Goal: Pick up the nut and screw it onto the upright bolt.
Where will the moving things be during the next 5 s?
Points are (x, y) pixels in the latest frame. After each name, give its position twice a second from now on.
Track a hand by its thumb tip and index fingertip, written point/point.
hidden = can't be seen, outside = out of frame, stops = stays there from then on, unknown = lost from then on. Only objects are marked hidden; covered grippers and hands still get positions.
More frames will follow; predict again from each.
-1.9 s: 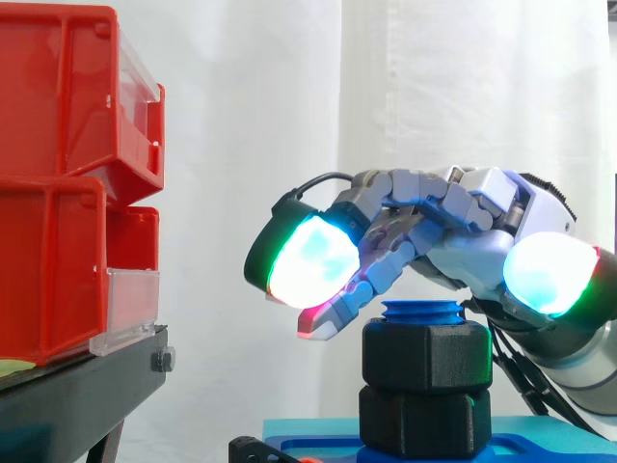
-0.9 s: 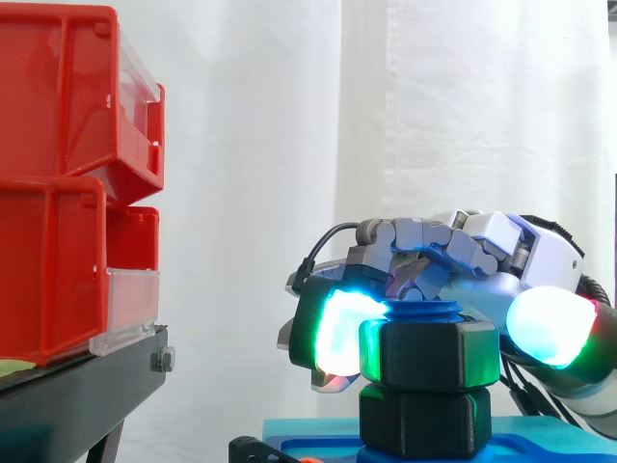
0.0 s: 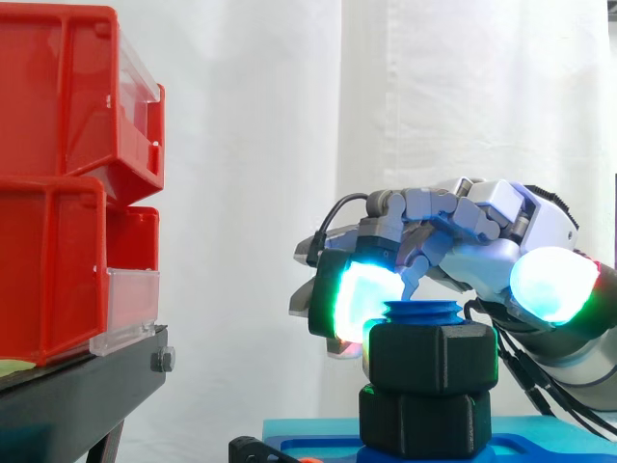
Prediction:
robot hand with glowing fingertips: (526, 281)/(353, 333) (529, 277)/(297, 289) (527, 289)/(287, 306) (531, 302)/(308, 321) (535, 314)/(330, 337) (533, 309)/(339, 331) (527, 272)/(294, 275) (513, 277)/(261, 289) (513, 302)/(265, 324) (517, 306)/(282, 337) (520, 304)/(301, 343)

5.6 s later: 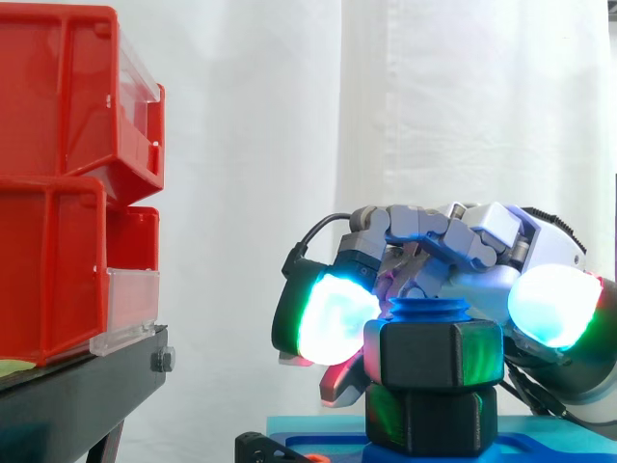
black hex nut: (433, 355) (429, 356) (426, 357) (425, 357) (425, 356) (423, 356) stops
robot hand with glowing fingertips: (524, 302)/(323, 351) (525, 293)/(329, 350) (525, 287)/(336, 352) (525, 284)/(341, 351) (528, 276)/(344, 340) (528, 266)/(335, 314) (529, 262)/(301, 266) (515, 274)/(276, 273) (476, 294)/(246, 318) (470, 290)/(235, 355) (485, 283)/(257, 354)

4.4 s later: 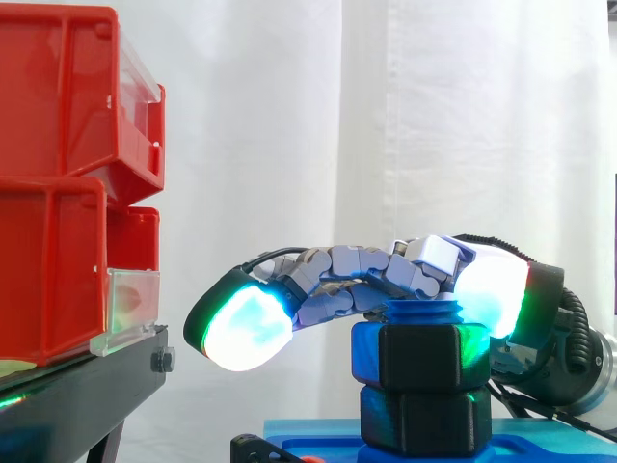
robot hand with glowing fingertips: (466, 291)/(230, 356) (488, 285)/(254, 351) (473, 275)/(272, 367) (459, 269)/(291, 384) (452, 277)/(308, 400) (457, 275)/(290, 396) (463, 281)/(275, 392) (473, 287)/(273, 384) (477, 287)/(271, 377) (485, 301)/(282, 439) (488, 285)/(290, 411)

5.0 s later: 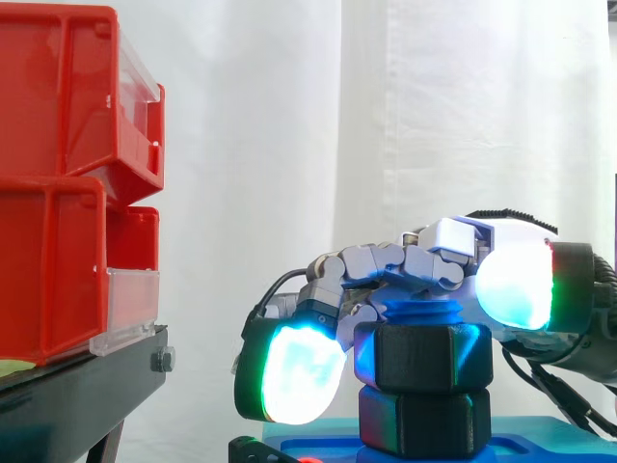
robot hand with glowing fingertips: (488, 285)/(290, 411) (495, 293)/(313, 421) (496, 297)/(325, 424) (490, 282)/(330, 404) (489, 275)/(338, 391) (490, 273)/(347, 395) (487, 269)/(357, 395) (493, 255)/(374, 386) (484, 206)/(375, 329) (496, 126)/(336, 236) (507, 163)/(310, 264)

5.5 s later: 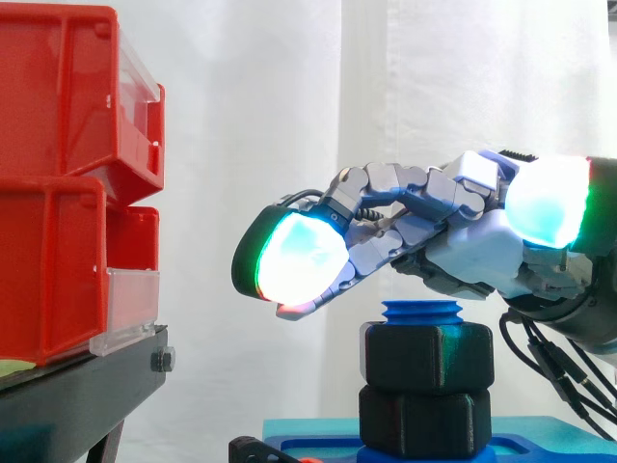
robot hand with glowing fingertips: (518, 200)/(284, 292) (520, 206)/(301, 302) (523, 213)/(318, 312) (520, 210)/(321, 309) (508, 255)/(308, 351) (504, 272)/(304, 367) (506, 277)/(315, 368) (512, 291)/(337, 375) (518, 302)/(358, 380) (521, 302)/(364, 383) (528, 300)/(361, 390)

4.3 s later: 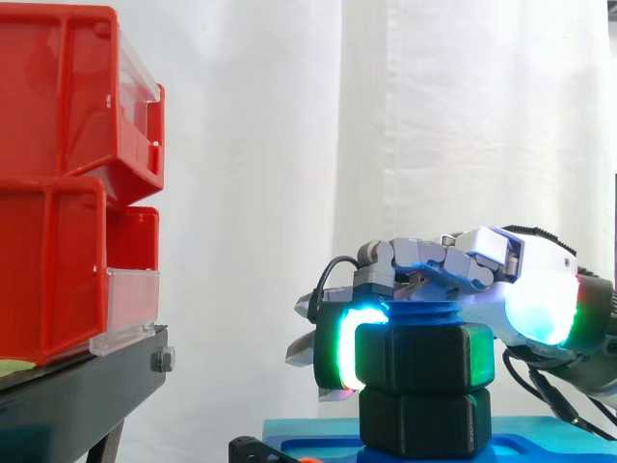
robot hand with glowing fingertips: (518, 303)/(365, 381) (525, 301)/(362, 387) (532, 299)/(359, 393) (535, 245)/(371, 340) (538, 177)/(386, 272) (598, 79)/(436, 180) (547, 127)/(411, 217) (588, 136)/(457, 226) (602, 126)/(474, 223) (598, 105)/(471, 212) (595, 89)/(469, 204)

